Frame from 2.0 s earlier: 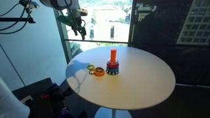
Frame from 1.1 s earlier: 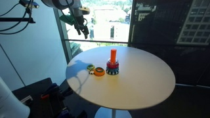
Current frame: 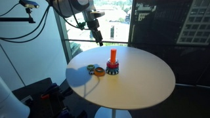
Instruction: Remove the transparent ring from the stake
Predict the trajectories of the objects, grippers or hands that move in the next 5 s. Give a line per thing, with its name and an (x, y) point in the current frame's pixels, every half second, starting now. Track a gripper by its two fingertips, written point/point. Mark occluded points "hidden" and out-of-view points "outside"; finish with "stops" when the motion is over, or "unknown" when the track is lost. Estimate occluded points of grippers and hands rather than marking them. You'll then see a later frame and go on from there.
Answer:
gripper: (102, 46)/(98, 43) (104, 53)/(102, 50) (108, 56)/(106, 52) (109, 56)/(107, 52) (109, 57)/(108, 53) (109, 60)/(109, 55) (111, 61)/(110, 56) (110, 63)/(110, 58) stops

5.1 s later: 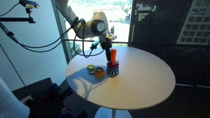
transparent ring: (113, 61) (113, 61) (114, 60) (115, 58) (115, 54) (114, 49) (128, 61) (143, 69) (152, 68) stops
gripper: (111, 64)/(111, 59) (111, 65)/(111, 60) (111, 64)/(111, 60) (112, 61)/(112, 57) (112, 56)/(112, 52) (111, 51)/(111, 47) (109, 45)/(109, 41) (108, 45)/(108, 40) (106, 47)/(106, 42) (102, 47)/(101, 43) (96, 44)/(95, 42)

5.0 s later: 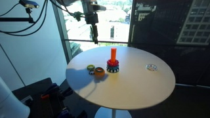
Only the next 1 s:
gripper: (96, 44)/(95, 42) (92, 42)/(90, 41) (91, 40)/(88, 39)

